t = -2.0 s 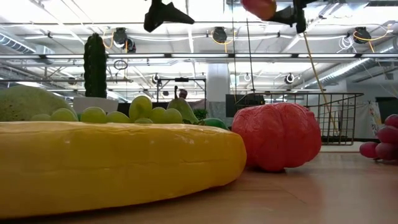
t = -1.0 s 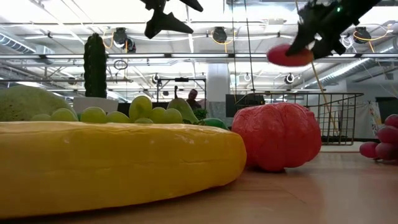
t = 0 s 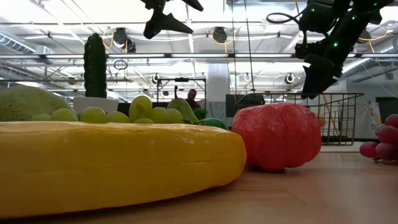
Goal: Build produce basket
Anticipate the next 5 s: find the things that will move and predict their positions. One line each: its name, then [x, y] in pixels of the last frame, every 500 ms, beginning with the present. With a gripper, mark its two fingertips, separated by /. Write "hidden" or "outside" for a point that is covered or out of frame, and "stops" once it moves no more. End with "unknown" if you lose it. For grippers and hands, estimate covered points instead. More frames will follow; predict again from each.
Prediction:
red-orange mango: [302, 121] [316, 133] stops
robot's left gripper: [192, 31]/[202, 10] [192, 16]/outside [163, 32]/[166, 10] [177, 75]/[183, 65] [177, 88]/[179, 86] [188, 95]/[190, 94] [189, 69]/[189, 68] [183, 14]/[183, 13] [177, 69]/[171, 64] [173, 88]/[170, 85] [177, 97]/[176, 96]
robot's right gripper: [303, 96]/[310, 96] [291, 59]/[304, 75] [291, 2]/[298, 40] outside/[302, 9] outside outside/[313, 3] outside/[286, 15] outside/[267, 16] outside/[274, 2] outside/[301, 4] outside

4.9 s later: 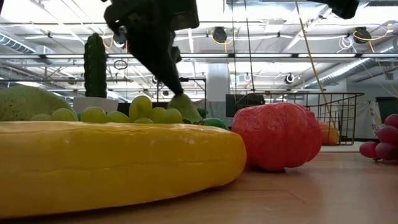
green pear: [185, 113] [187, 110] [196, 73] [197, 28] [197, 12] [199, 13] [200, 14] [196, 7] [199, 14] [198, 12] [223, 19]
robot's left gripper: [176, 96]/[174, 95] [178, 95]/[177, 95] [186, 45]/[186, 45] outside outside outside outside outside outside outside [204, 1]/[204, 0]
robot's right gripper: outside outside/[306, 1] outside/[299, 13] outside outside outside/[205, 15] outside/[207, 8] outside outside/[196, 8] outside/[196, 21] [202, 0]/[199, 19]

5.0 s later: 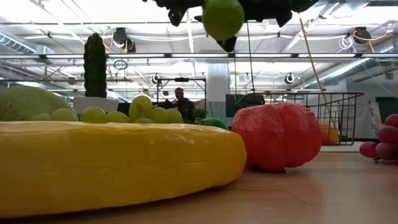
green pear: [223, 19] [228, 29] [236, 42] [263, 67] [297, 92] [315, 115] [323, 125] stops
robot's left gripper: [204, 1]/[204, 0] [205, 13]/[205, 9] [183, 23]/[189, 5] [163, 38]/[170, 24] [164, 37]/[170, 24] [164, 37]/[171, 24] [165, 33]/[172, 19] [167, 22]/[175, 4] [164, 7]/outside [166, 21]/outside [162, 27]/[173, 4]
robot's right gripper: [202, 0]/[199, 19] [206, 14]/[204, 28] [213, 24]/[212, 37] [244, 65]/[246, 72] [282, 93]/[287, 94] [302, 114]/[308, 112] [288, 102]/[299, 102] [273, 53]/[279, 66] [274, 20]/[276, 37] [276, 15]/[278, 39] outside/[274, 30]

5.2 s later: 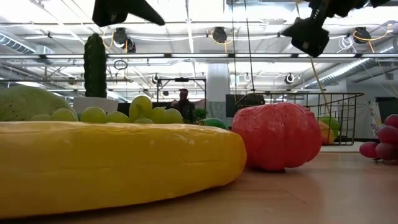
red pumpkin: [276, 137] [276, 137] [276, 137] [276, 137] [276, 137] [276, 137] [277, 137] [278, 137] [274, 122] [282, 38] hidden
robot's left gripper: [163, 25]/outside [186, 6]/outside outside [174, 13]/outside [218, 35]/[231, 7] [254, 63]/[266, 39] [253, 99]/[266, 83] [244, 109]/[256, 95] [232, 77]/[244, 59] [188, 41]/[198, 24] [209, 14]/outside
robot's right gripper: outside/[284, 35] outside/[313, 23] outside/[334, 36] [341, 17]/[306, 52] [303, 40]/[264, 75] [305, 70]/[259, 97] [310, 88]/[263, 112] [316, 126]/[263, 140] [306, 123]/[260, 137] outside/[263, 48] outside

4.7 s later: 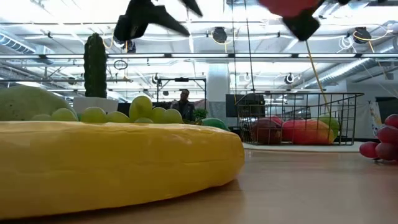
red pumpkin: [289, 0] hidden hidden hidden [286, 6] [280, 6] [279, 2] [279, 3] [278, 7] [274, 10] [269, 12]
robot's left gripper: [189, 32]/[200, 15] [208, 18]/[218, 1] [208, 18]/[218, 2] [214, 9]/outside [215, 6]/outside outside [215, 3]/outside [216, 6]/outside [216, 6]/outside outside outside
robot's right gripper: outside/[278, 13] outside outside outside outside/[296, 34] outside/[281, 23] outside/[278, 22] outside/[278, 21] outside/[280, 25] outside/[278, 29] outside/[270, 25]

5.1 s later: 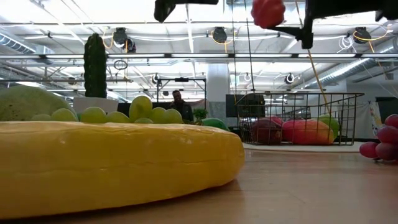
red pumpkin: [268, 12] [263, 43] [258, 75] [257, 102] [272, 110] [277, 113] stops
robot's left gripper: outside [215, 27]/[222, 15] [191, 54]/[197, 47] [180, 53]/[186, 44] [162, 28]/[168, 15] [131, 29]/[137, 16] [130, 37]/[138, 27] [119, 37]/[127, 25] [63, 4]/outside [43, 5]/outside [27, 70]/outside
robot's right gripper: outside/[268, 27] [250, 56]/[263, 75] [250, 95]/[264, 107] [251, 88]/[263, 99] [254, 81]/[266, 94] [256, 25]/[262, 53] outside/[266, 29] outside/[269, 19] outside/[270, 13] outside/[276, 1] outside/[279, 6]

